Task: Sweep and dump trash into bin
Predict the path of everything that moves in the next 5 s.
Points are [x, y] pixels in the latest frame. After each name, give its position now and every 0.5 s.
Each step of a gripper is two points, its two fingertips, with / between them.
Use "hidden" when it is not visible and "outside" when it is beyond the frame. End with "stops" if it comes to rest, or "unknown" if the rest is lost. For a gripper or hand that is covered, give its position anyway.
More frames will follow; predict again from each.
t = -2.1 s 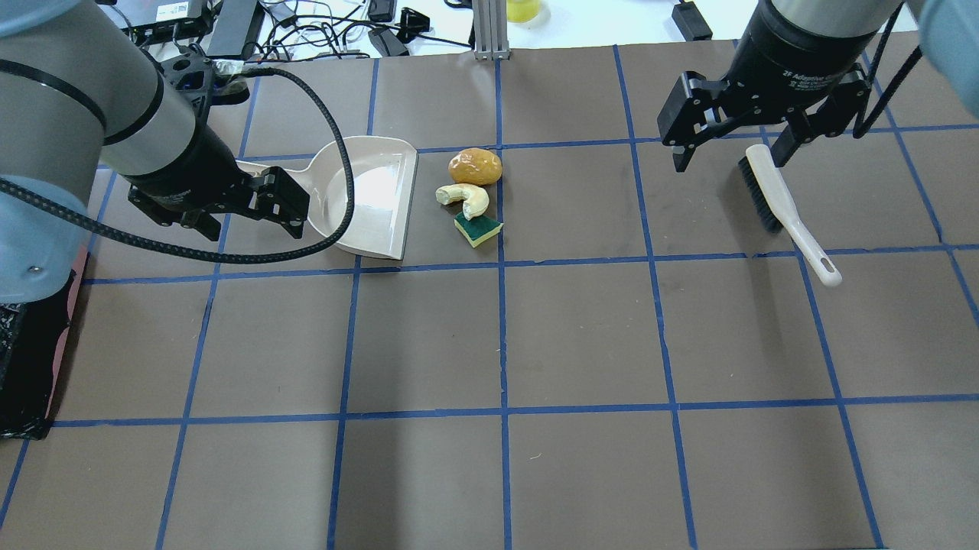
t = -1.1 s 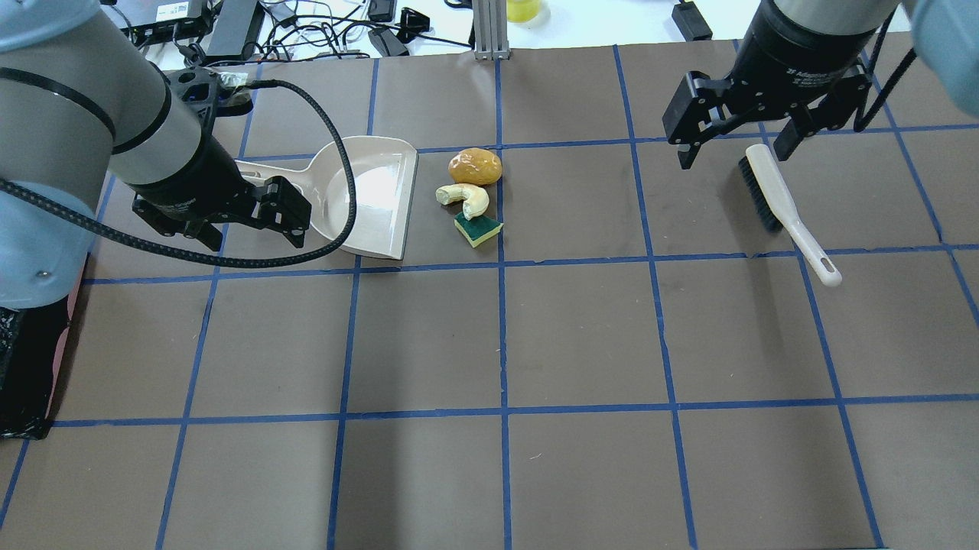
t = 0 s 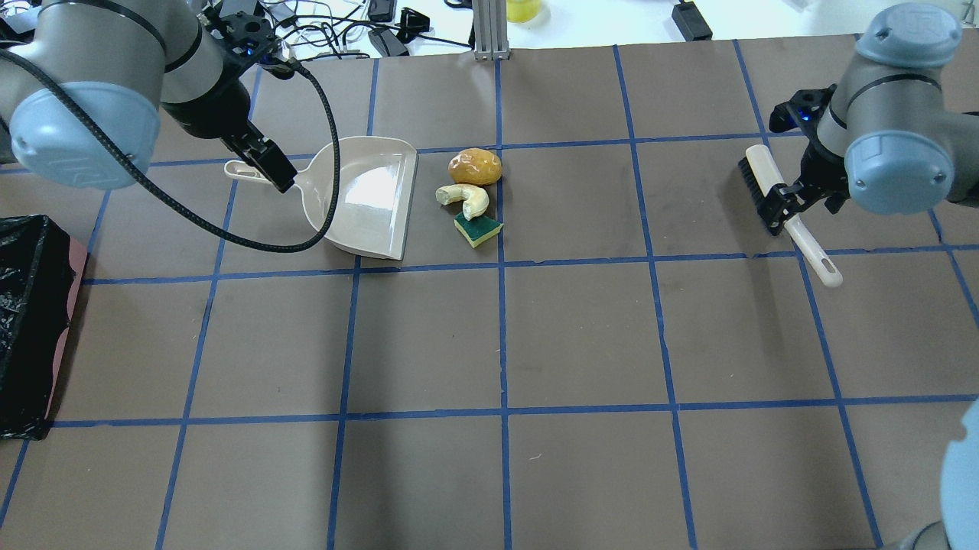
white hand brush with black bristles: [782, 206] [782, 206] [782, 206] [782, 206] [773, 208] [769, 209] [749, 202] [700, 190] [650, 178] [603, 180] [559, 202]
robot's left gripper: [239, 150]/[287, 187] [231, 145]/[244, 193] [247, 142]/[244, 186] [266, 153]/[260, 195] [267, 165]/[262, 206] [269, 173]/[265, 207] [273, 184]/[271, 199] stops
robot's right gripper: [769, 228]/[823, 210] [783, 255]/[834, 236] [787, 267]/[831, 251] [796, 272]/[827, 262] [802, 275]/[824, 267] [805, 273]/[820, 269] [803, 267]/[819, 263] [745, 245]/[762, 241] [658, 228]/[676, 225] [587, 247]/[605, 247] [539, 274]/[556, 275]

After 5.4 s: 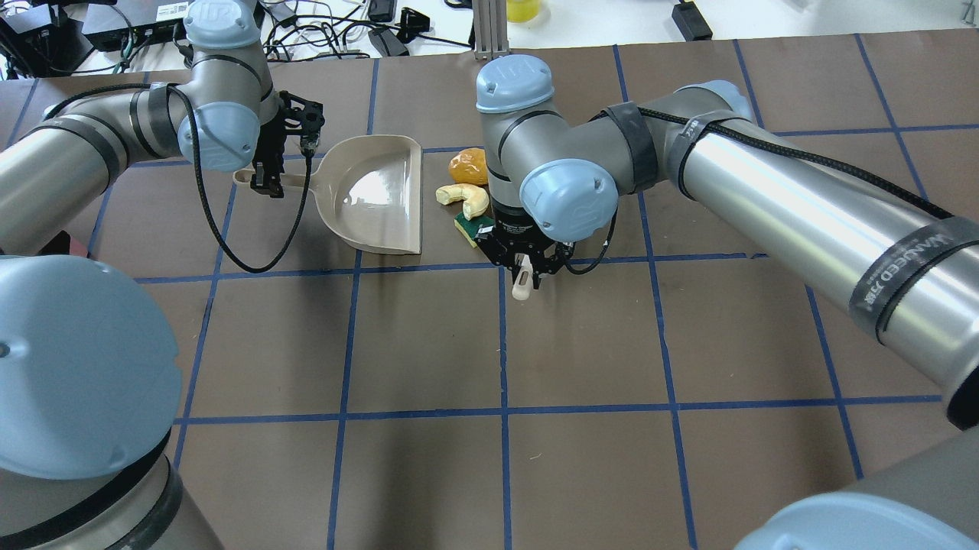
white hand brush with black bristles: [525, 218] [504, 227] [484, 234] [462, 229] [421, 224] [399, 218] [377, 212] [362, 203] [427, 172] [489, 156] [546, 148]
green and yellow sponge: [479, 228] [476, 223] hidden hidden hidden hidden hidden hidden [379, 222] stops
robot's right gripper: [517, 282]/[534, 285] [495, 293]/[512, 296] [478, 298]/[494, 301] [462, 291]/[478, 294] [421, 288]/[437, 290] [380, 292]/[397, 295] [347, 289]/[364, 293] [348, 265]/[366, 270] [411, 243]/[429, 246] [514, 225]/[533, 225] [548, 220]/[565, 218]

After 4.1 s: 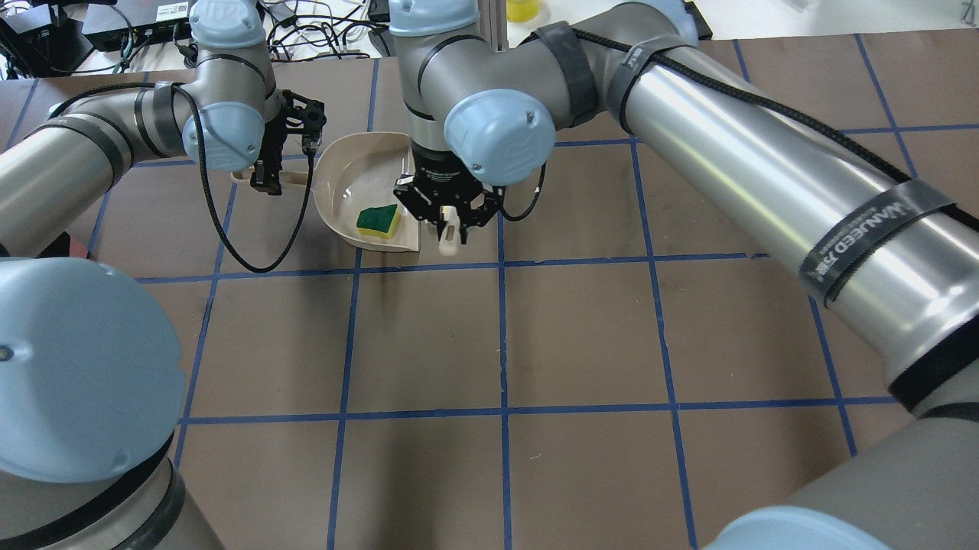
white hand brush with black bristles: [445, 163] [507, 153] [537, 155] [505, 178] [469, 196] [450, 199] [434, 200] [417, 200] [398, 194] [366, 201] [377, 188]
pale yellow curved food piece: hidden hidden [447, 197] [447, 197] [439, 196] [424, 196] [408, 197] [391, 197] [372, 193] hidden [353, 192]
robot's right gripper: [439, 238]/[457, 240] [532, 221]/[551, 220] [544, 225]/[561, 222] [509, 246]/[525, 245] [476, 263]/[492, 263] [443, 272]/[459, 272] [427, 268]/[443, 269] [416, 264]/[432, 265] [395, 258]/[411, 260] [362, 264]/[378, 267] [365, 264]/[382, 266]

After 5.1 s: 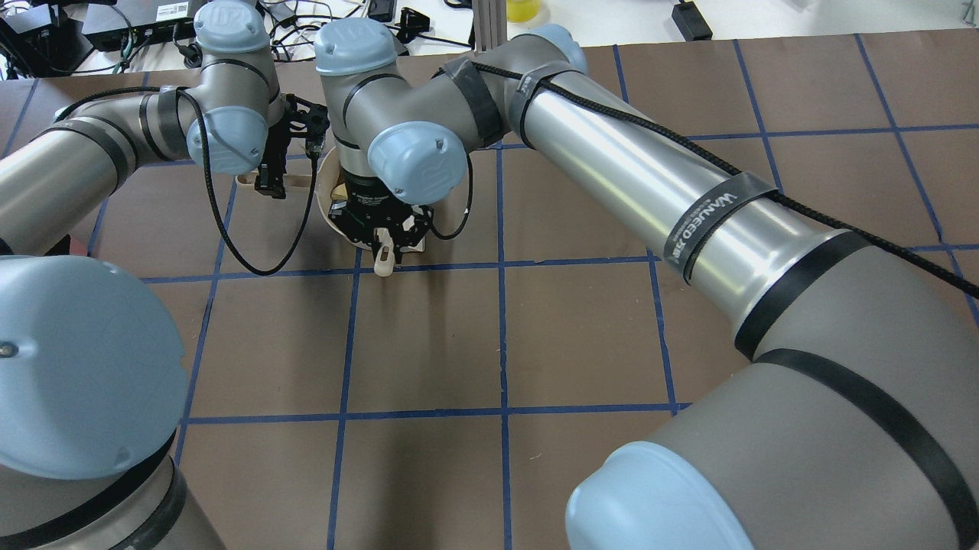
beige dustpan: [356, 191] [348, 183] [337, 175] [286, 169] [209, 174] [96, 195] [20, 229] hidden hidden hidden hidden
white hand brush with black bristles: [381, 185] [522, 155] [664, 129] [787, 162] [796, 180] [795, 193] [789, 196] [788, 197] stops
green and yellow sponge: hidden hidden [342, 209] [292, 205] [209, 215] [88, 239] hidden hidden hidden hidden hidden
orange-brown toy potato: hidden hidden [349, 141] [301, 135] [229, 137] [124, 154] [31, 195] hidden hidden hidden hidden
pale yellow curved food piece: [353, 192] [349, 186] [343, 180] [294, 175] [217, 180] [106, 200] hidden hidden hidden hidden hidden
robot's left gripper: [281, 183]/[279, 198] [283, 182]/[281, 197] [261, 177]/[260, 193] [216, 173]/[214, 189] [145, 174]/[140, 191] [20, 187]/[9, 205] outside outside outside outside outside
robot's right gripper: [377, 258]/[394, 260] [479, 215]/[497, 215] [670, 197]/[689, 197] [816, 228]/[833, 228] [824, 246]/[841, 245] [811, 256]/[828, 257] [805, 260]/[822, 260] [806, 259]/[823, 259] [804, 261]/[821, 261] [803, 265]/[820, 265] [800, 270]/[817, 270]

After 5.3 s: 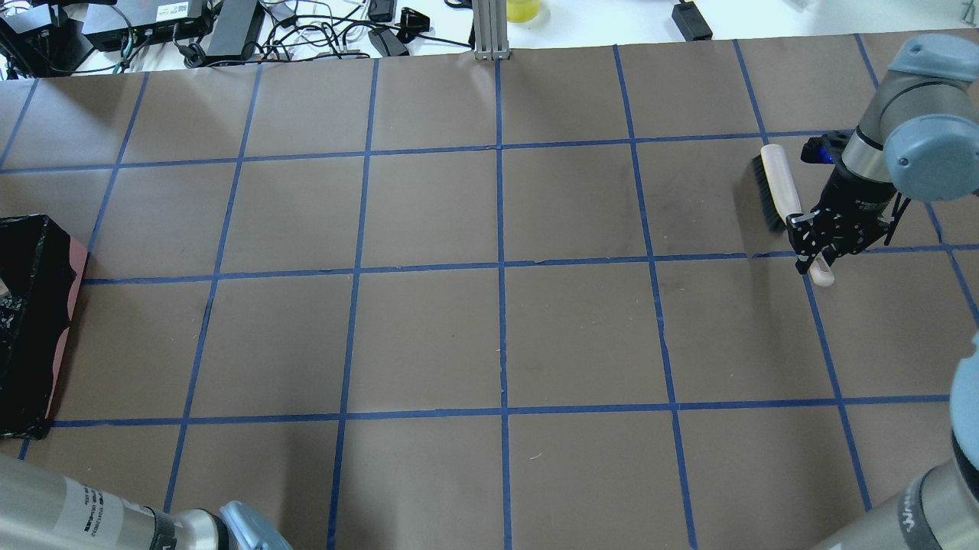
robot's right gripper: [800, 271]/[816, 271] [794, 271]/[823, 271] [789, 269]/[832, 269] [797, 252]/[847, 252] [828, 194]/[899, 191] [881, 142]/[970, 140] [781, 143]/[873, 142] [737, 127]/[830, 123] [720, 94]/[810, 92] stops

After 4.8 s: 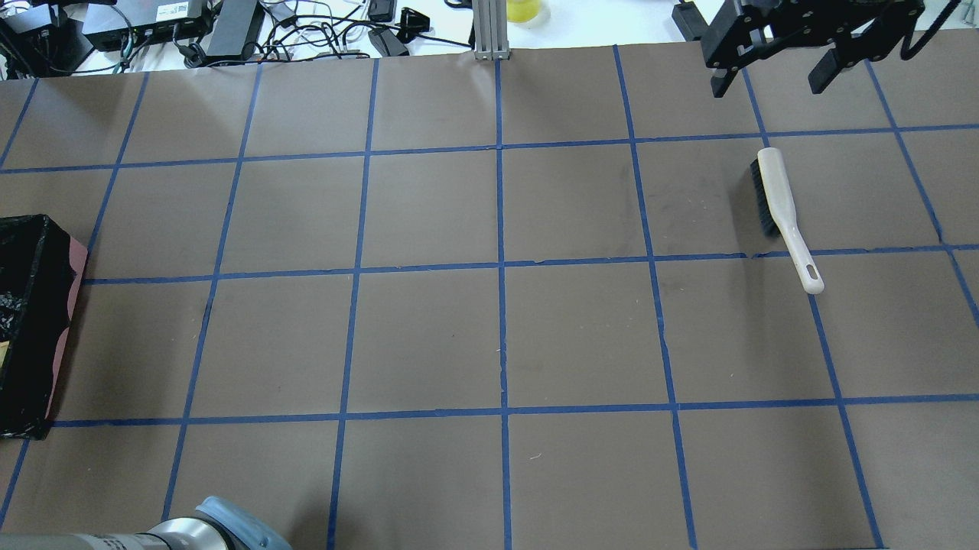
beige dustpan: hidden hidden [3, 272] [17, 266] [70, 247] [152, 226] [213, 225] [244, 212] [285, 194] [309, 198] [315, 194]
robot's left gripper: outside outside outside outside outside [80, 181]/[71, 203] [126, 216]/[121, 236] [162, 217]/[159, 236] [200, 192]/[198, 209] [230, 187]/[227, 204] [238, 184]/[235, 200]

